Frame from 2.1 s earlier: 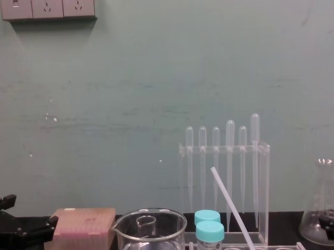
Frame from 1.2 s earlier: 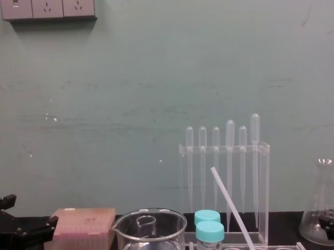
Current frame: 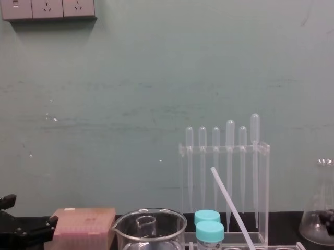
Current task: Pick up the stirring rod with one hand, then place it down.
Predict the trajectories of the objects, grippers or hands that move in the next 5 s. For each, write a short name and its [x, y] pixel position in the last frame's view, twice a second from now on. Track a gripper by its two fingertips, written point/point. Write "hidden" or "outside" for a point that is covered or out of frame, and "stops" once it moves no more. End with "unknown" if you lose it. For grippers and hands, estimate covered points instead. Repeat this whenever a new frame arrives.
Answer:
white translucent stirring rod: [245, 234] [245, 234] [245, 234] [245, 234] [245, 234] [246, 234] [246, 234] [247, 233] [256, 197] [270, 143] [292, 74]
right gripper: [321, 217]/[333, 199] [276, 166]/[310, 164] [226, 184]/[264, 177] [210, 193]/[245, 184] [204, 199]/[233, 189] [202, 202]/[224, 192] [207, 200]/[222, 194] [212, 198]/[219, 195] [230, 158]/[235, 156] [253, 101]/[257, 100] [280, 28]/[285, 30]

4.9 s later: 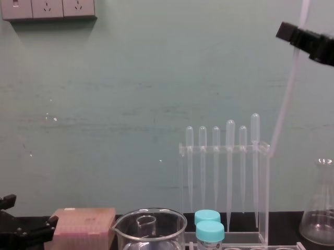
white translucent stirring rod: [291, 75] [295, 68] [293, 71] [292, 74] [292, 75] [292, 80] [286, 108] [280, 135] [273, 159] [263, 172] [261, 187]
right gripper: [280, 30]/[284, 31] [283, 21]/[288, 23] [281, 27]/[285, 28] [279, 30]/[284, 31] [279, 30]/[284, 31] [278, 36]/[283, 37] [271, 64]/[276, 64] [264, 93]/[269, 92] [256, 117]/[261, 116] [246, 130]/[252, 128] [243, 145]/[248, 143]

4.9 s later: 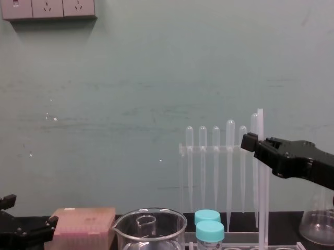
white translucent stirring rod: [261, 184] [257, 200] [258, 216] [258, 225] [255, 227] [255, 226] [257, 226] [260, 226] [266, 230] [273, 234] [278, 236]
right gripper: [244, 142]/[249, 140] [239, 158]/[244, 156] [239, 174]/[244, 172] [238, 183]/[243, 180] [234, 186]/[243, 182] [228, 187]/[247, 179] [225, 189]/[252, 178] [227, 190]/[255, 179] outside outside outside

